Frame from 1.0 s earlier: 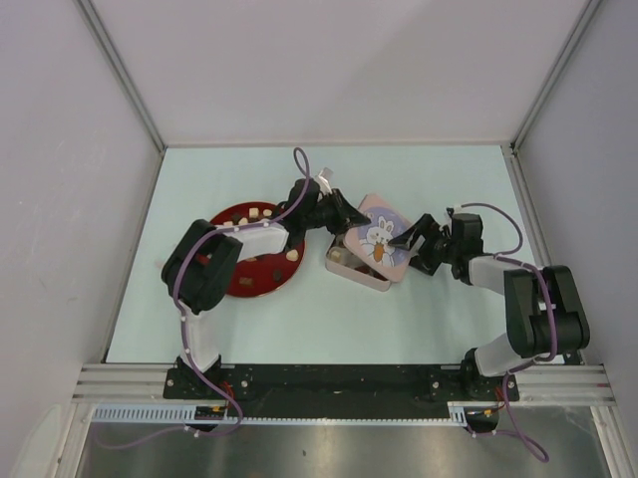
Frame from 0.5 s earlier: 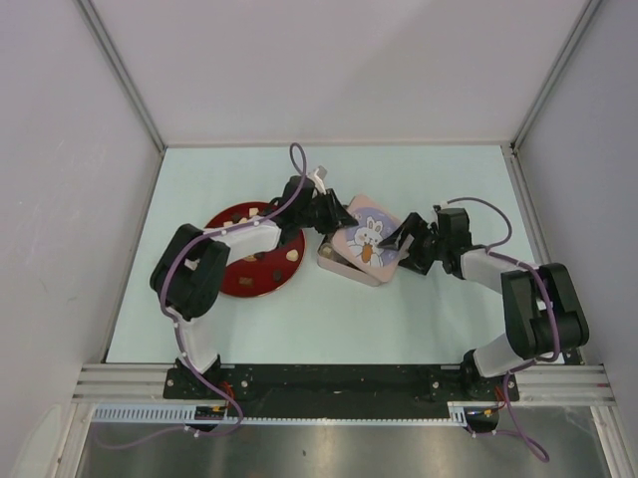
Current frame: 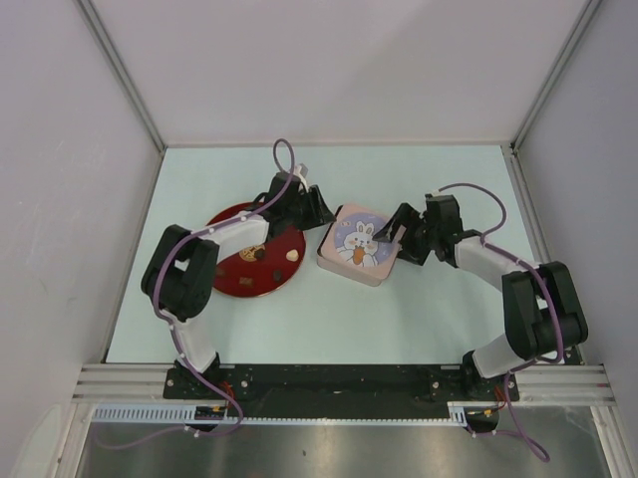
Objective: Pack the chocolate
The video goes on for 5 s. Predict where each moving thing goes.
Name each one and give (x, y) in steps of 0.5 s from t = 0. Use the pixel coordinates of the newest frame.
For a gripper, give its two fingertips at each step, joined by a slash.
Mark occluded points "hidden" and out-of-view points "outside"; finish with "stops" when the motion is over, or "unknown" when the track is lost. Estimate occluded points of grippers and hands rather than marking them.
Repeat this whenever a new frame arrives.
pink tin lid with rabbit picture: (360, 242) (360, 242) (362, 245) (365, 250) (365, 255) (364, 256) (364, 256) (364, 256) (367, 253) stops
pink square tin box: (358, 247) (358, 247) (361, 250) (365, 254) stops
robot's left gripper: (322, 223)/(334, 219) (318, 232)/(337, 227) (326, 245)/(343, 240) (331, 260)/(343, 254) (330, 270)/(338, 265) (329, 273)/(335, 269) (318, 266)/(331, 259) (328, 233)/(339, 227) (328, 230)/(336, 226) (321, 233)/(334, 228) (317, 228)/(334, 225)
robot's right gripper: (375, 237)/(396, 253) (372, 235)/(395, 251) (369, 236)/(395, 249) (373, 240)/(401, 251) (373, 246)/(402, 256) (372, 244)/(402, 252) (378, 234)/(407, 243) (383, 227)/(401, 234) (390, 225)/(396, 227) (388, 222)/(401, 227) (402, 228)/(418, 233)

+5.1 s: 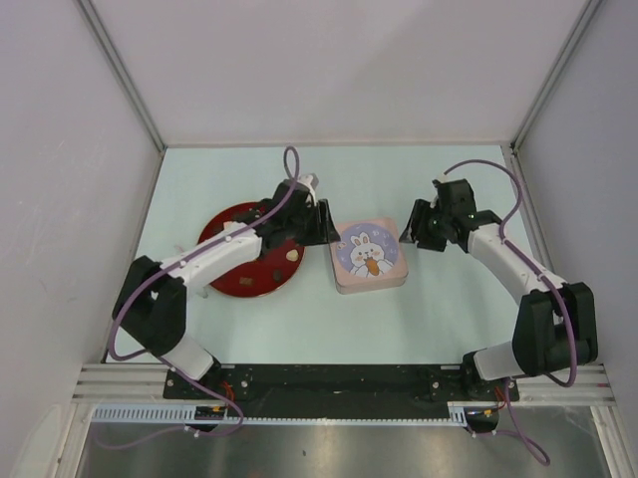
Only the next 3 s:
robot's left gripper: (323, 240)/(339, 239) (329, 265)/(347, 266) (324, 275)/(341, 276) (269, 221)/(290, 216) (132, 186)/(178, 171) (48, 213)/(98, 190) (46, 212)/(97, 189)
robot's right gripper: (402, 239)/(418, 244) (402, 269)/(414, 273) (405, 266)/(412, 269) (436, 218)/(465, 231) (498, 179)/(539, 197) (535, 157)/(583, 177) (532, 152)/(580, 171)

